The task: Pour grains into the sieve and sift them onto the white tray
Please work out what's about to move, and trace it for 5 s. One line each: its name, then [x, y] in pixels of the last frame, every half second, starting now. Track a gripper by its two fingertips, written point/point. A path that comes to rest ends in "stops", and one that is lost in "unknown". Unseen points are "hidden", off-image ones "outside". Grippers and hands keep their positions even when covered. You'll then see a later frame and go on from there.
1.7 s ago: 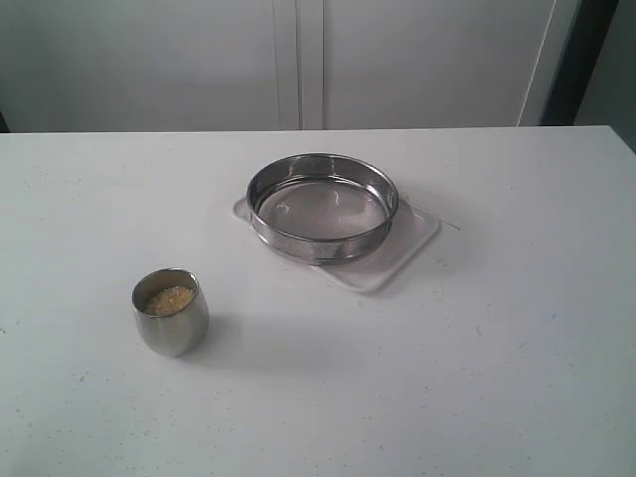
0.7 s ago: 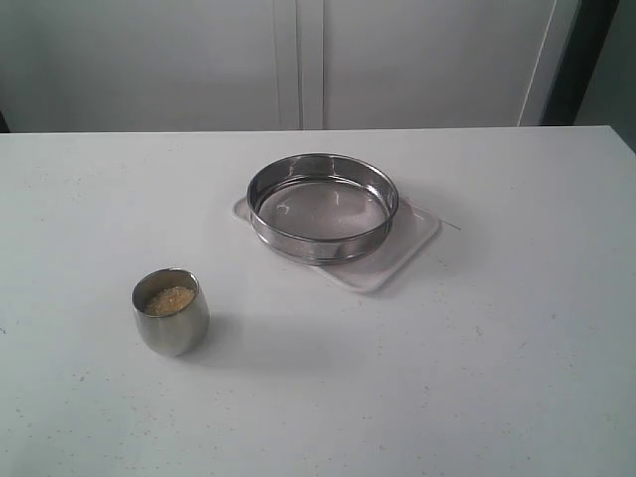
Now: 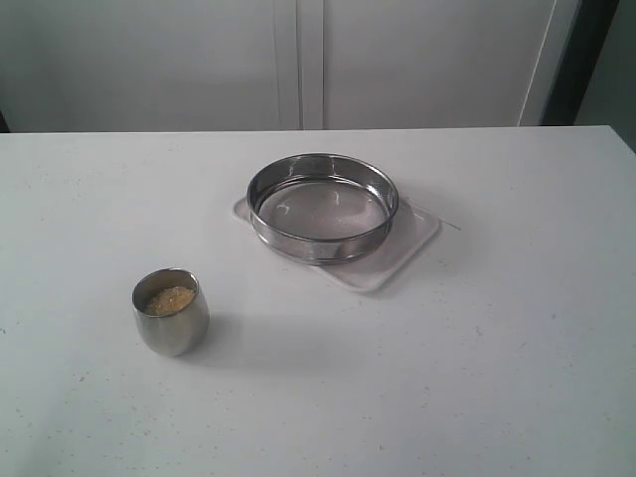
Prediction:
robot's left gripper: outside outside outside outside outside outside [12, 293]/[16, 294] [68, 324]/[71, 325] [95, 345]/[104, 350] [75, 328]/[137, 370] [83, 312]/[145, 351]

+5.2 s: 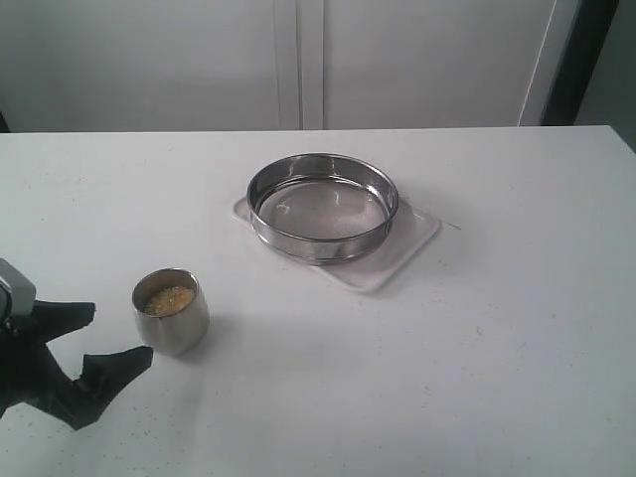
small steel cup: [171, 312] [171, 312] [170, 311] [170, 310] [169, 308] [168, 307] [151, 262] [123, 204] [162, 150] [201, 120] [226, 121]
robot's left gripper: [92, 314]/[152, 349] [127, 303]/[179, 338] [161, 282]/[209, 319] [168, 286]/[214, 325] [170, 286]/[216, 324] [173, 289]/[213, 322] [157, 241]/[204, 261] [111, 193]/[169, 202] [118, 108]/[182, 114] [190, 121]/[249, 132] [194, 97]/[253, 114]

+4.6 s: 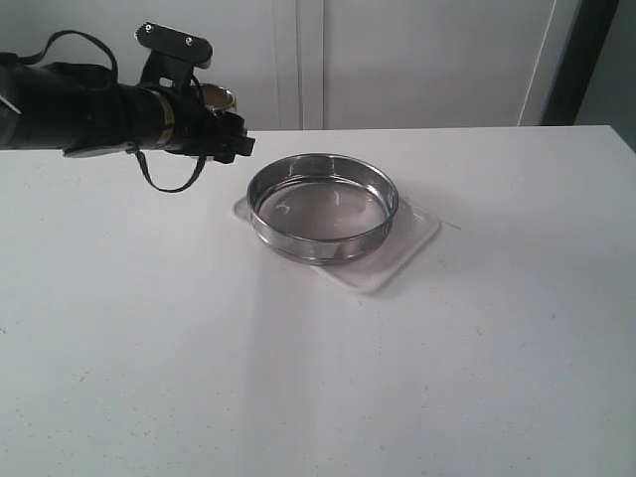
small steel cup: [209, 120] [230, 121] [252, 122] [265, 126] [272, 132] [279, 137] [281, 137] [279, 132] [279, 129] [278, 122] [286, 119]
robot's left gripper: [192, 120]/[252, 131] [196, 95]/[253, 116] [241, 77]/[283, 125] [260, 102]/[282, 160] [271, 103]/[275, 163] [282, 96]/[280, 157] [286, 96]/[279, 157] [296, 101]/[272, 156] [300, 101]/[264, 150] [310, 88]/[266, 133] [311, 88]/[270, 136]

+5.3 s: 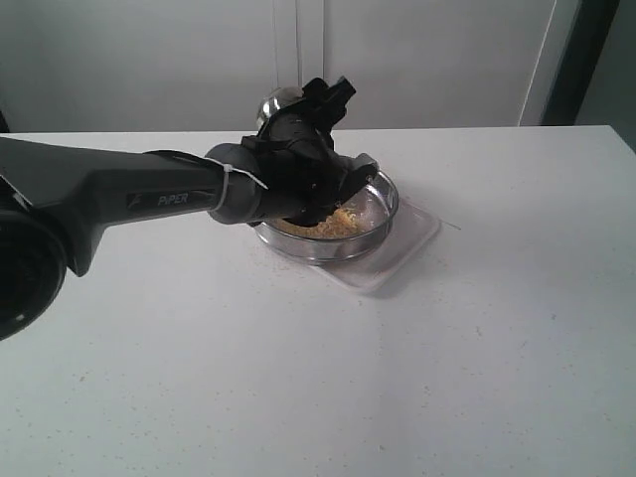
small steel cup: [293, 122] [293, 121] [281, 115] [291, 121] [277, 138] [237, 154] [191, 168] [157, 177] [164, 183] [170, 224] [170, 254]
robot's left gripper: [321, 95]/[280, 144] [317, 90]/[284, 144] [291, 81]/[264, 139] [278, 102]/[278, 169] [263, 113]/[299, 170] [234, 132]/[283, 166] [195, 162]/[250, 189] [127, 186]/[187, 196] [161, 172]/[210, 191] [168, 219]/[214, 238] [163, 258]/[206, 272]

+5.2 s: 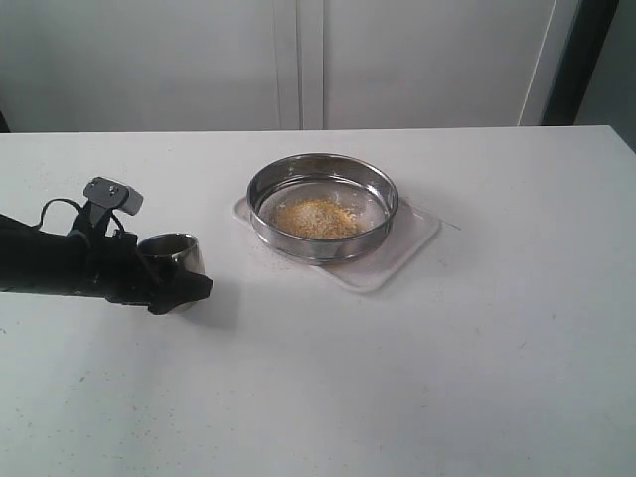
small steel cup: [172, 273] [173, 269] [168, 267] [164, 265] stops
robot's left gripper: [166, 273]/[209, 285] [167, 269]/[210, 281] [161, 268]/[205, 280] [157, 269]/[202, 282] [152, 257]/[198, 270] [153, 246]/[199, 259] [148, 262]/[195, 275] [148, 249]/[204, 265] [131, 196]/[193, 216] [149, 158]/[173, 163] [165, 205]/[167, 206]

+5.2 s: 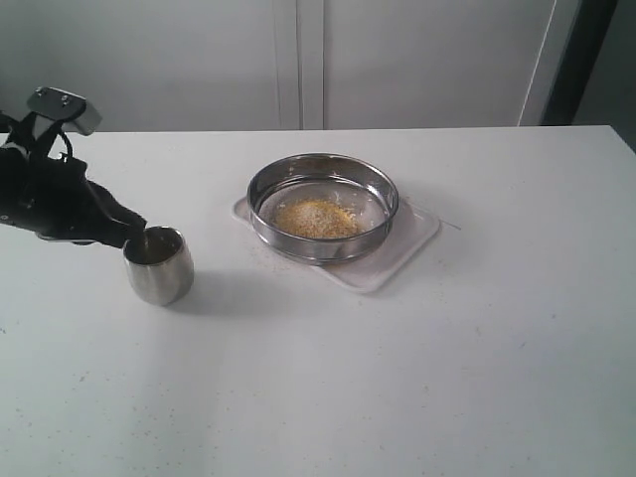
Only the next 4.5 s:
robot's left gripper: [142, 222]/[144, 223] [53, 242]/[57, 243] [47, 249]/[51, 250] [11, 278]/[15, 278] outside outside outside stops

